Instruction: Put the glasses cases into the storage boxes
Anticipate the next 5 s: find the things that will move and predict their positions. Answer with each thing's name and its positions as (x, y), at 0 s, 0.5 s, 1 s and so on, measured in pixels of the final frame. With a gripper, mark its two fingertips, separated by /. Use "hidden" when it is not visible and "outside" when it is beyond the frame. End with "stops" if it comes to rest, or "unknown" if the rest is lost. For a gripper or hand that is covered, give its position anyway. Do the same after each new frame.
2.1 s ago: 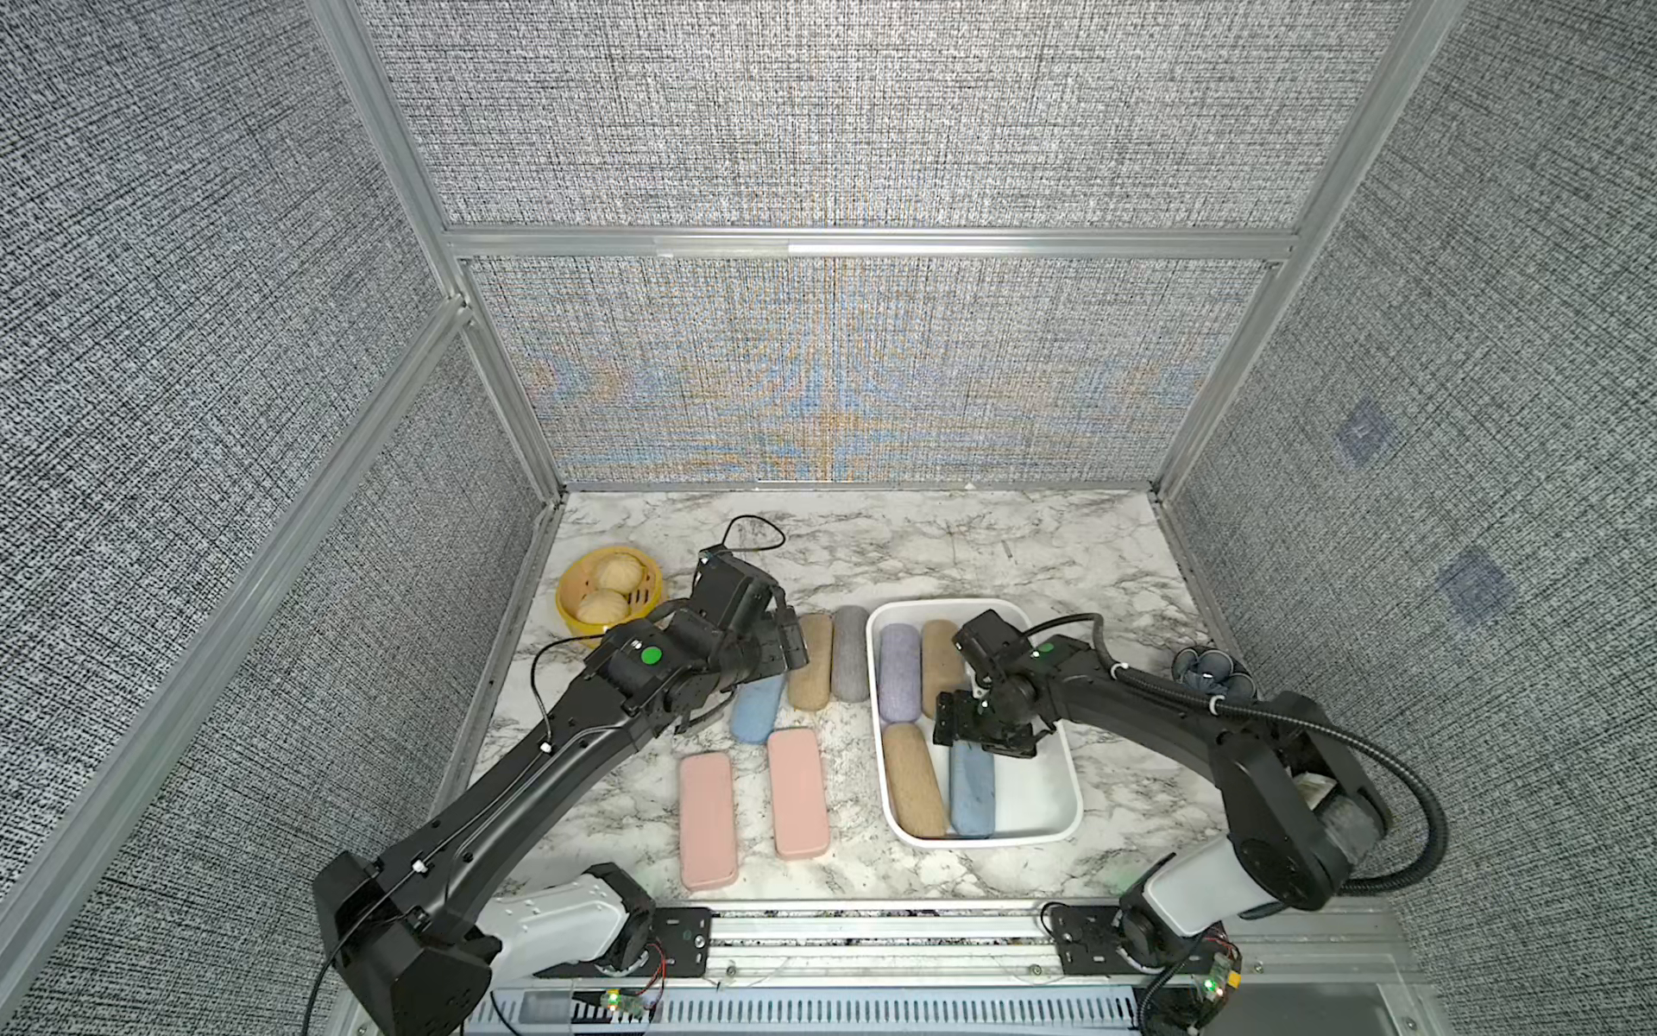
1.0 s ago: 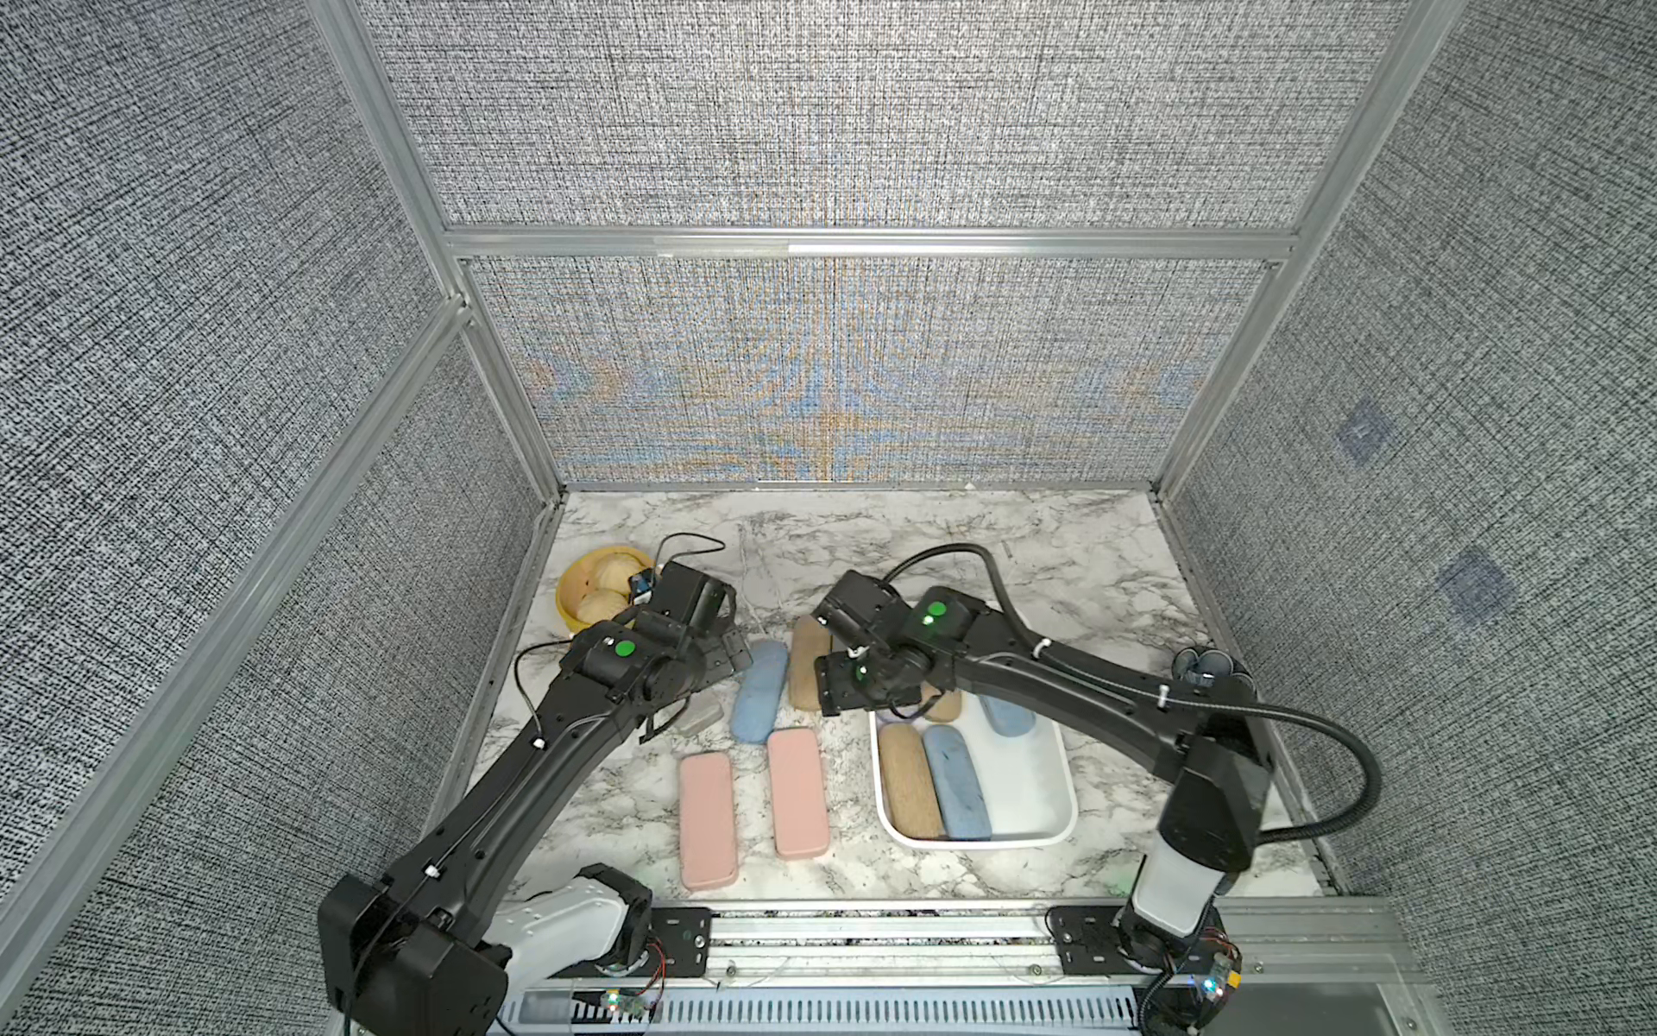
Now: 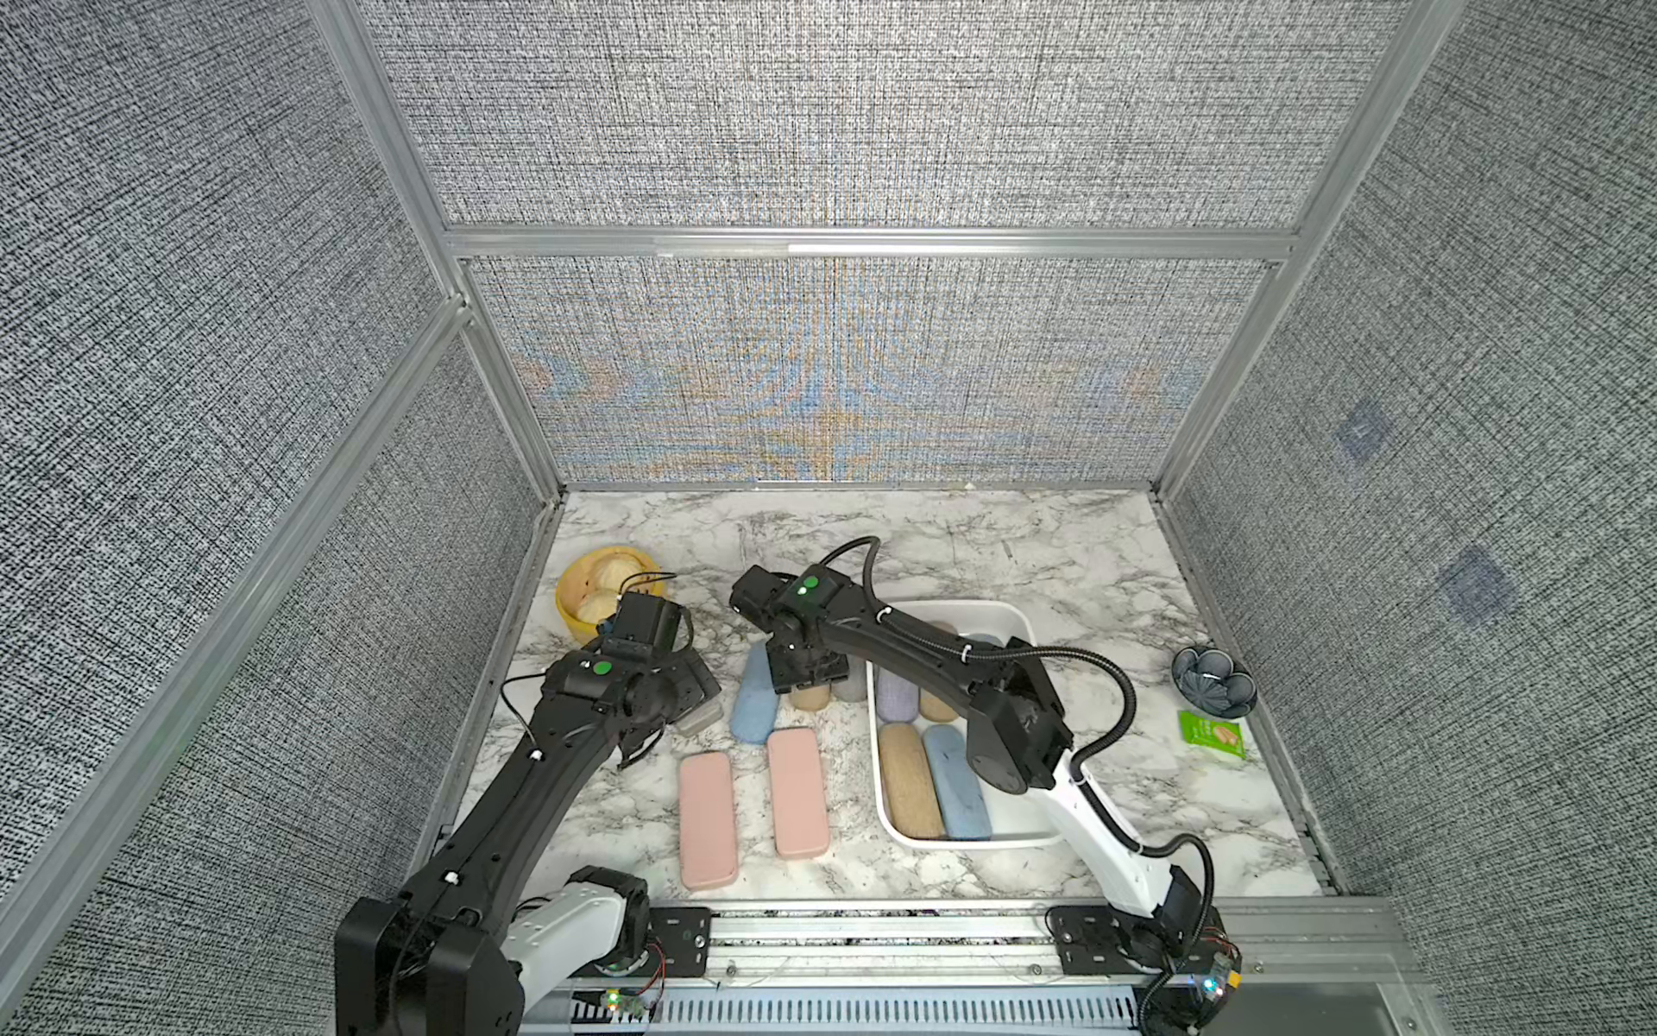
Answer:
tan glasses case: (810, 660) (810, 660) (805, 658) (818, 643) (849, 647) (951, 725) (1028, 785) (1029, 782) (1020, 773) stops
robot's left gripper: (647, 723)/(703, 685) (649, 720)/(704, 681) (651, 719)/(706, 681) (655, 715)/(708, 679) (652, 704)/(705, 672) (671, 694)/(721, 664) (682, 697)/(730, 668) stops
robot's right gripper: (790, 682)/(826, 675) (783, 683)/(830, 673) (784, 681)/(828, 671) (785, 663)/(819, 656) (819, 658)/(859, 651) (958, 750)/(1002, 745) (1005, 813)/(1050, 814) (995, 808)/(1037, 810) (994, 794)/(1034, 792) (993, 802)/(1034, 800) (985, 790)/(1040, 788)

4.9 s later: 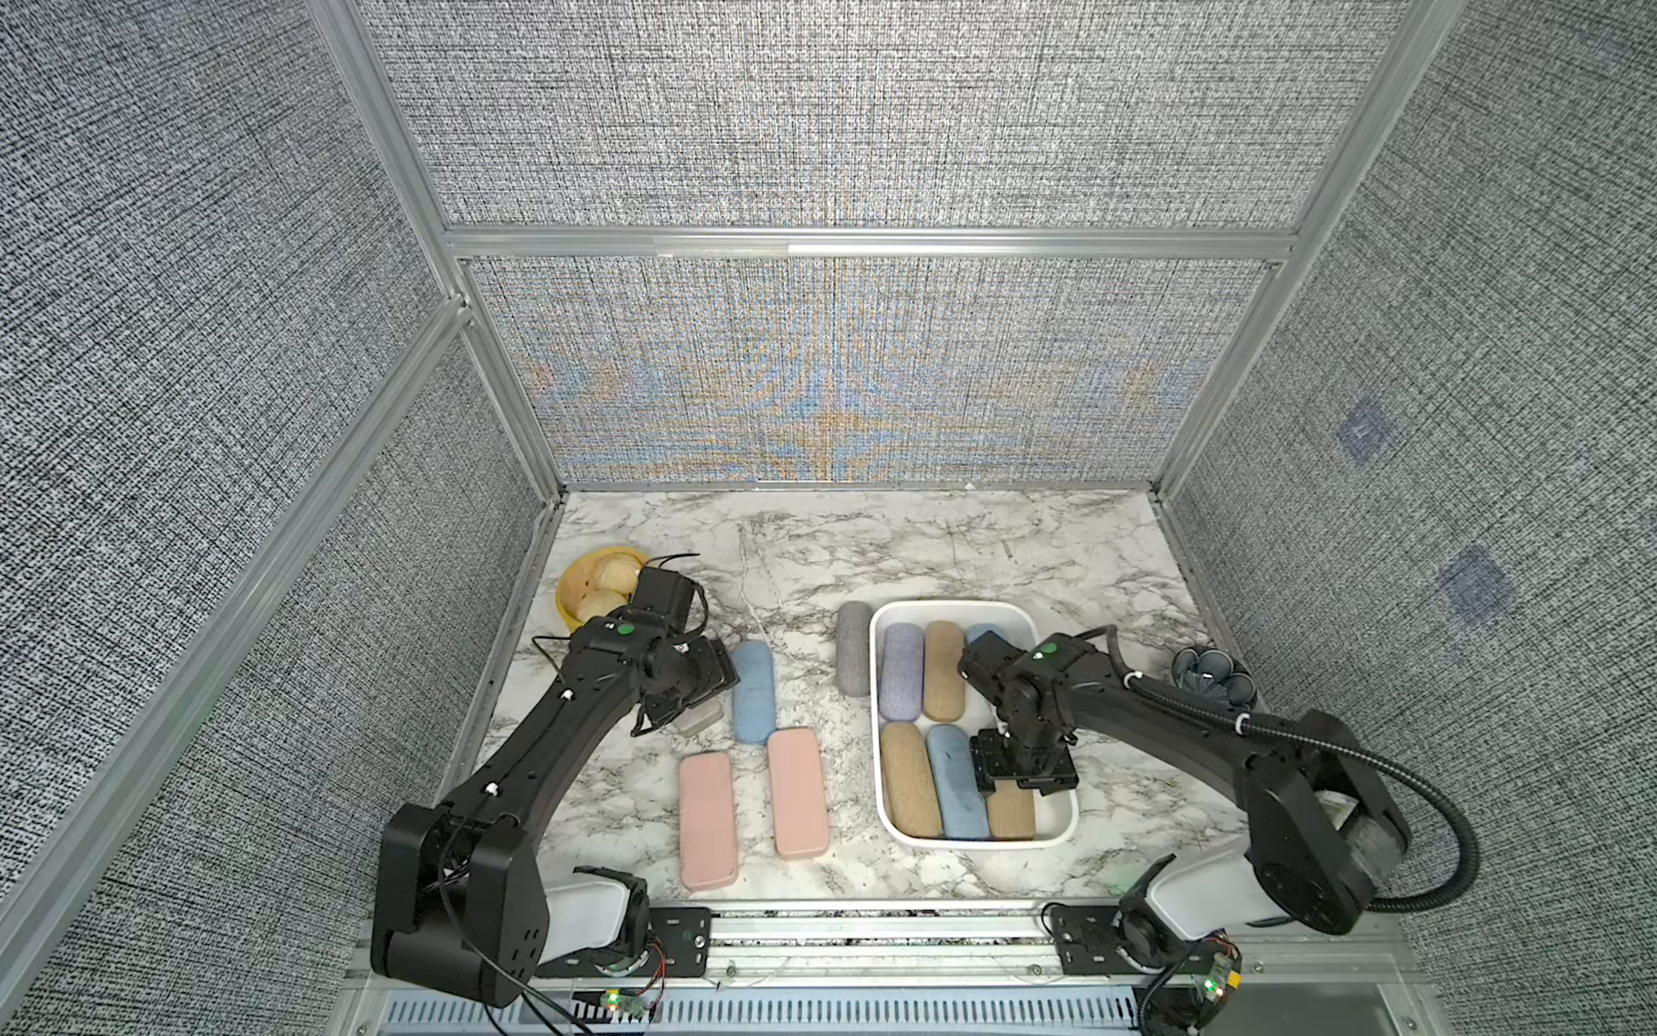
light grey rectangular glasses case: (691, 686) (691, 686) (691, 686) (691, 686) (691, 686) (691, 686) (687, 688) (681, 684) (724, 645) (863, 633) (912, 657)
robot's left gripper: (685, 705)/(732, 678) (663, 704)/(725, 669) (626, 721)/(691, 689) (639, 700)/(701, 669) (656, 685)/(711, 660) (657, 696)/(711, 671) (662, 716)/(707, 694) (662, 710)/(702, 689) (691, 667)/(734, 646) (862, 645)/(908, 640) (902, 674)/(947, 672)
robot's right gripper: (984, 795)/(1038, 794) (979, 750)/(1036, 748) (979, 706)/(1037, 704) (950, 686)/(1005, 683) (945, 679)/(999, 676) (941, 674)/(994, 673) (940, 676)/(990, 675) (945, 675)/(994, 674) (967, 661)/(1016, 664) (1005, 656)/(1054, 668) (1024, 671)/(1073, 686)

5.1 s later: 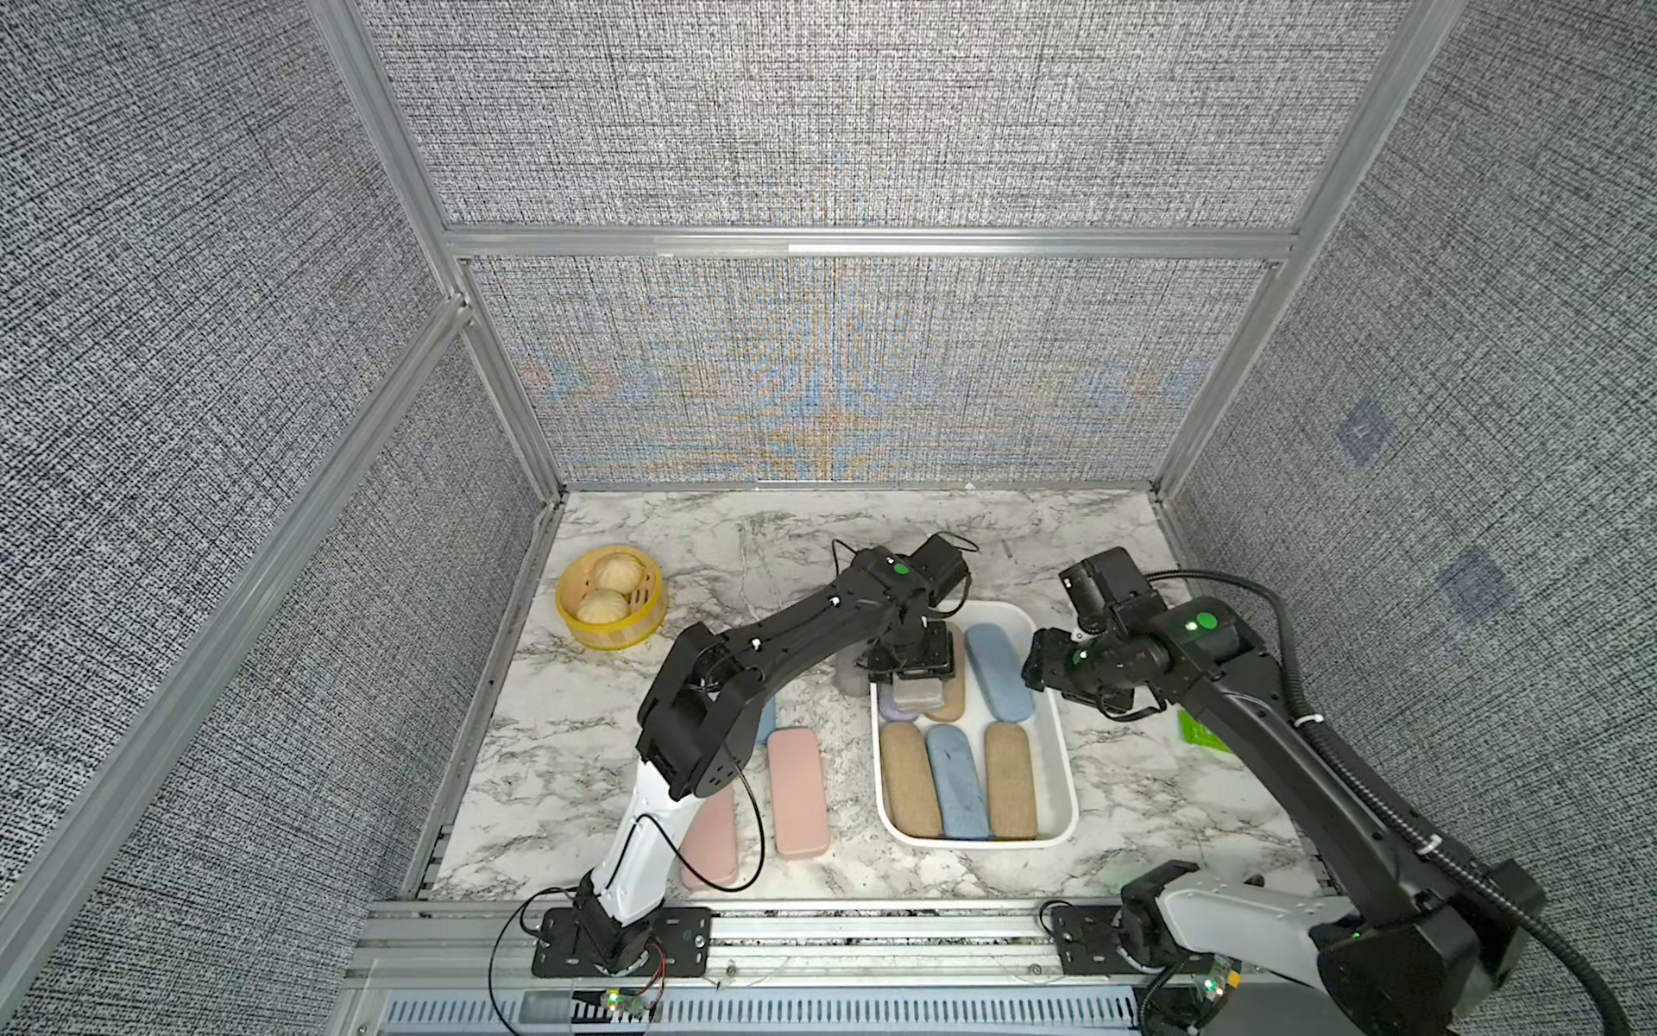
robot's left gripper: (900, 681)/(945, 678) (895, 686)/(941, 681) (894, 689)/(939, 684) (890, 688)/(951, 681) (842, 610)/(918, 603) (662, 598)/(732, 576) (651, 628)/(721, 608) (645, 669)/(710, 644) (655, 672)/(717, 648) stops
robot's right gripper: (1024, 672)/(1072, 687) (1023, 675)/(1071, 690) (1027, 674)/(1075, 688) (1030, 669)/(1078, 683) (993, 642)/(1043, 651) (856, 631)/(905, 626) (808, 629)/(856, 617) (814, 642)/(859, 630) (805, 653)/(849, 641) (791, 639)/(837, 628) (809, 641)/(852, 629)

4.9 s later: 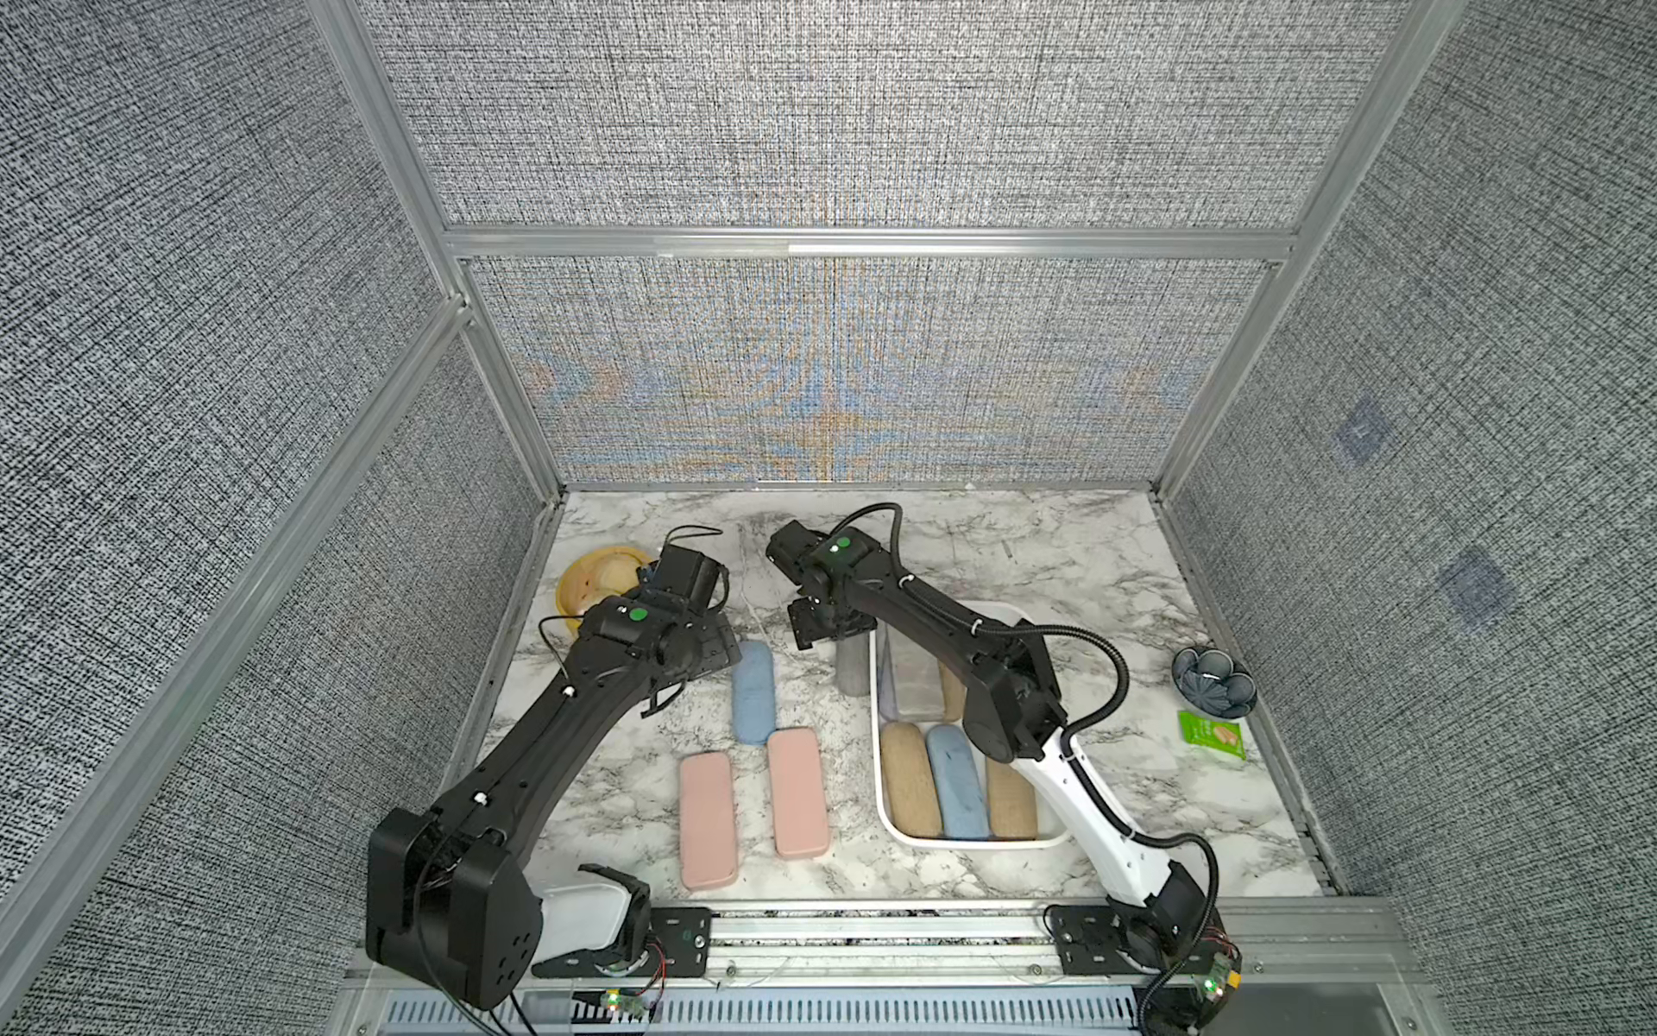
grey rounded glasses case: (852, 647) (834, 686) (836, 686) (835, 685) (835, 665) (912, 655) (962, 664) (960, 661) (954, 665) (945, 664) (937, 666)
robot's left gripper: (661, 671)/(721, 647) (663, 667)/(722, 644) (663, 671)/(722, 647) (667, 673)/(724, 649) (671, 665)/(726, 641) (690, 668)/(741, 646) (699, 686)/(748, 664) (700, 692)/(749, 671) stops
robot's right gripper: (810, 639)/(853, 627) (779, 667)/(824, 656) (798, 675)/(839, 655) (806, 687)/(839, 669) (796, 654)/(828, 638) (876, 624)/(915, 617) (949, 646)/(987, 646) (933, 642)/(969, 642) (931, 650)/(966, 650) (918, 644)/(954, 646) (906, 645)/(953, 650)

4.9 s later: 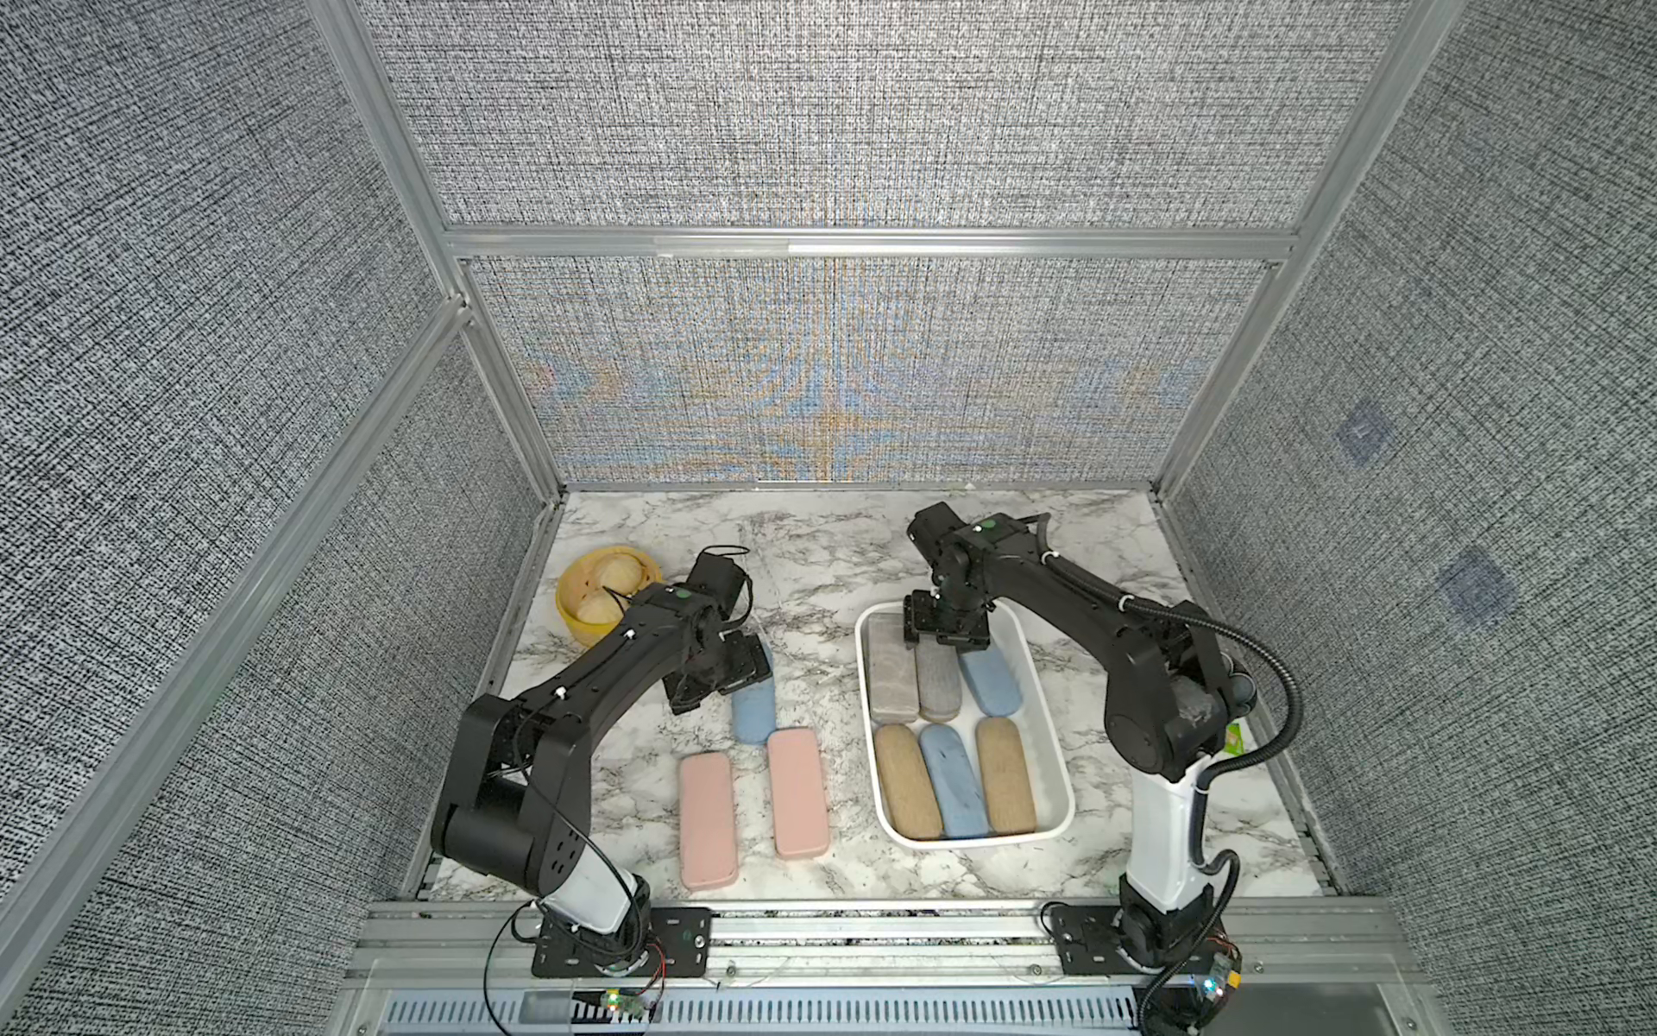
blue glasses case: (753, 692) (753, 692) (753, 692) (750, 692) (748, 676) (837, 637) (938, 611) (981, 656) stops
robot's left gripper: (700, 702)/(758, 678) (710, 703)/(768, 681) (729, 698)/(776, 684) (730, 694)/(768, 686) (729, 675)/(767, 668) (770, 619)/(811, 611) (923, 599)/(965, 592) (968, 651)/(1009, 641) (973, 656)/(1011, 645) (968, 651)/(1029, 630) (961, 638)/(1026, 619)
robot's right gripper: (907, 646)/(952, 651) (915, 624)/(970, 629) (940, 651)/(998, 657) (961, 674)/(1019, 680) (975, 670)/(1033, 678) (1010, 673)/(1069, 686) (1063, 687)/(1123, 710) (1088, 708)/(1147, 737) (1087, 715)/(1146, 744) (1085, 718)/(1144, 745) (1076, 704)/(1133, 730)

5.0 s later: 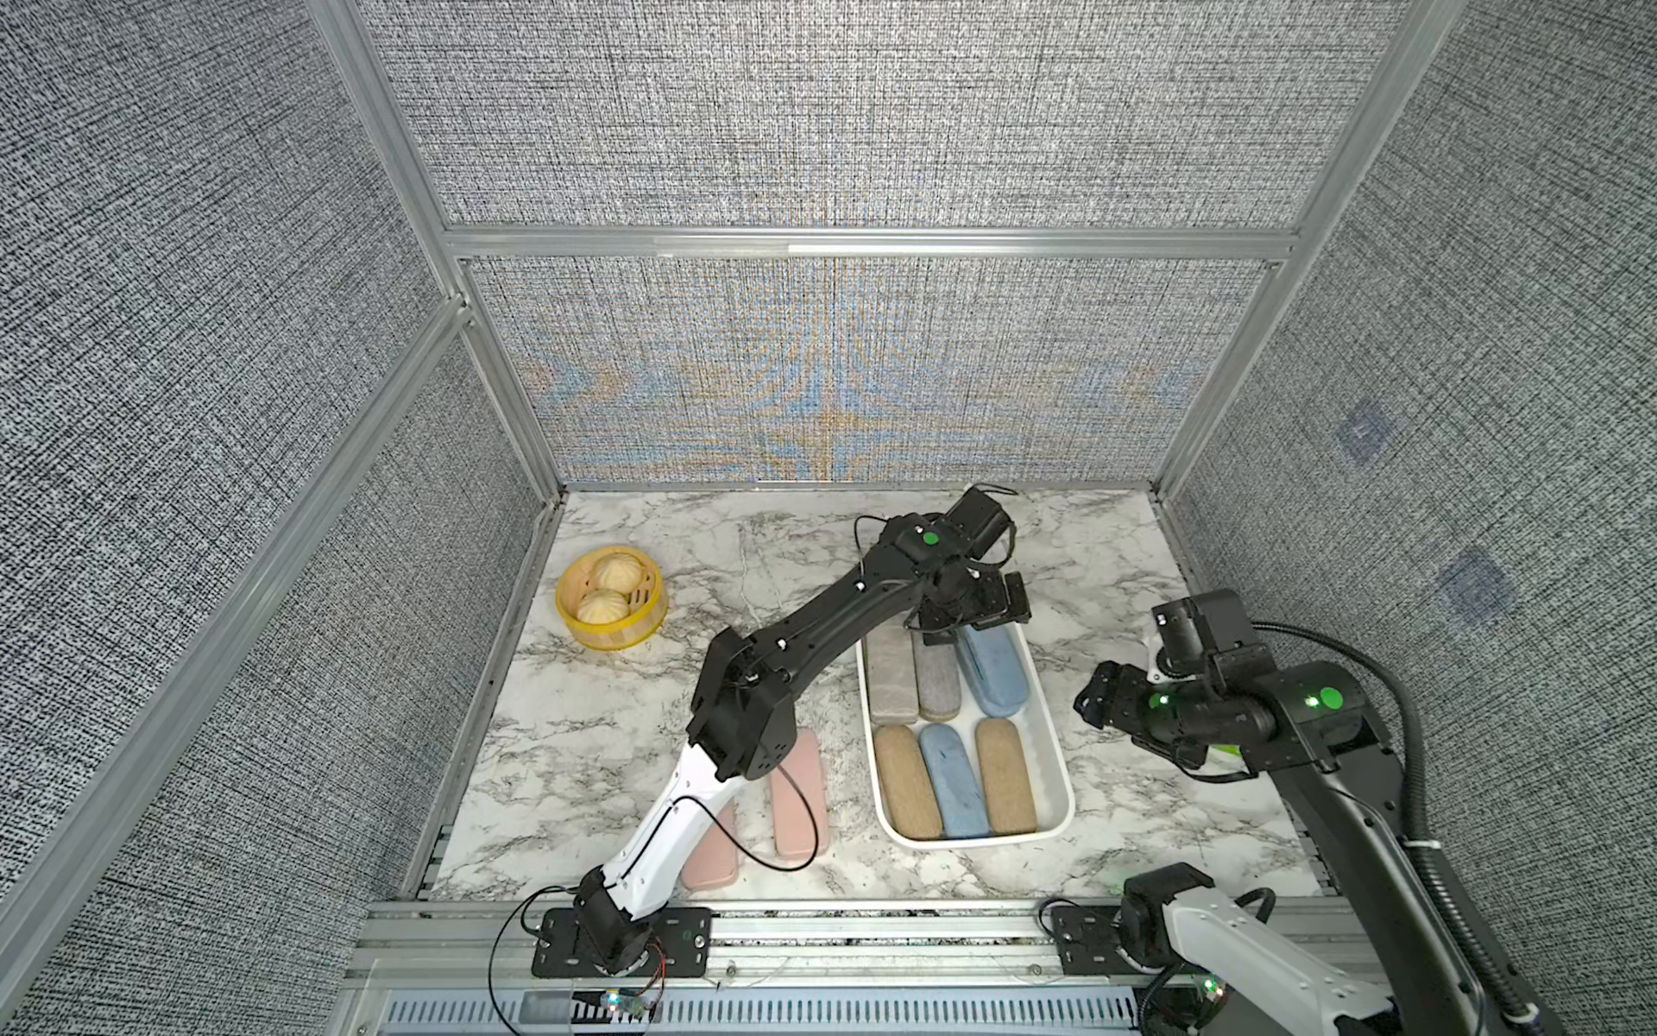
pink glasses case: (798, 793) (798, 793) (798, 793) (798, 793) (798, 793) (798, 793) (795, 793) (798, 786) (809, 766) (876, 751) (973, 763)
robot's left gripper: (961, 638)/(1026, 619) (786, 604)/(862, 600) (629, 684)/(701, 653) (622, 706)/(694, 676) (595, 758)/(666, 719) (600, 778)/(663, 735) (610, 789)/(670, 745) (610, 795)/(667, 750) (630, 781)/(681, 741) (664, 773)/(712, 741) (698, 766)/(745, 743)
robot's right gripper: (1076, 704)/(1133, 730) (927, 727)/(987, 723) (768, 761)/(834, 737) (770, 787)/(833, 765) (766, 799)/(825, 779) (768, 794)/(817, 777) (758, 788)/(817, 766) (769, 788)/(813, 773) (767, 749)/(814, 735) (829, 724)/(881, 712) (961, 730)/(1016, 727)

